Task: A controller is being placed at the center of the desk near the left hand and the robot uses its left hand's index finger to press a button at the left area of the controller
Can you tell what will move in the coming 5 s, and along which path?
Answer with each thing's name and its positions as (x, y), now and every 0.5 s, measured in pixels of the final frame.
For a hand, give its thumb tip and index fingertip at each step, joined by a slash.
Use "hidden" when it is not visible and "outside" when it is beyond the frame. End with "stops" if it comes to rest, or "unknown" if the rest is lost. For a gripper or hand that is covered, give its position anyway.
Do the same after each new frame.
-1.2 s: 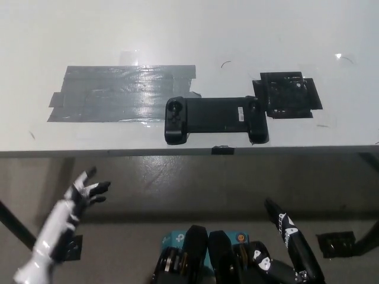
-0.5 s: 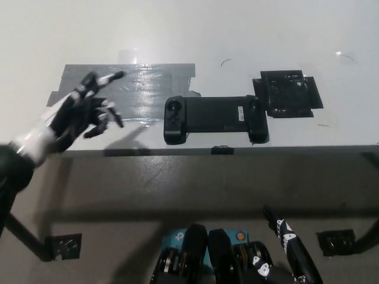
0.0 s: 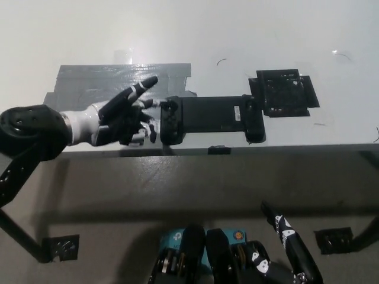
left robot hand: (156, 79)/(172, 105) (156, 89)/(171, 117) (156, 83)/(171, 113) (159, 80)/(173, 109) (163, 81)/(174, 109) (165, 84)/(175, 111) (165, 86)/(175, 113) (165, 87)/(175, 114) (164, 90)/(175, 116) (165, 92)/(175, 117) (162, 94)/(173, 118)
right robot hand: (246, 245)/(263, 203) (247, 243)/(264, 199) (247, 240)/(263, 196) (247, 238)/(262, 195) (247, 237)/(262, 193) (247, 235)/(261, 191) (247, 233)/(261, 188) stops

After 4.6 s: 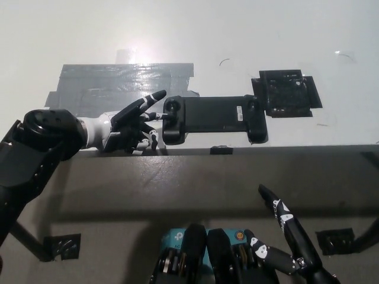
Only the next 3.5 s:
left robot hand: (165, 92)/(175, 117) (161, 94)/(173, 118) (159, 95)/(174, 119) (167, 84)/(188, 109) (152, 58)/(193, 80) (130, 144)/(170, 145) (121, 205)/(146, 194) (128, 209)/(132, 200)
right robot hand: (246, 230)/(260, 185) (246, 231)/(260, 186) (246, 231)/(260, 186) (245, 225)/(259, 180) (244, 215)/(258, 168) (245, 216)/(258, 169) (247, 224)/(261, 179) (246, 227)/(260, 183)

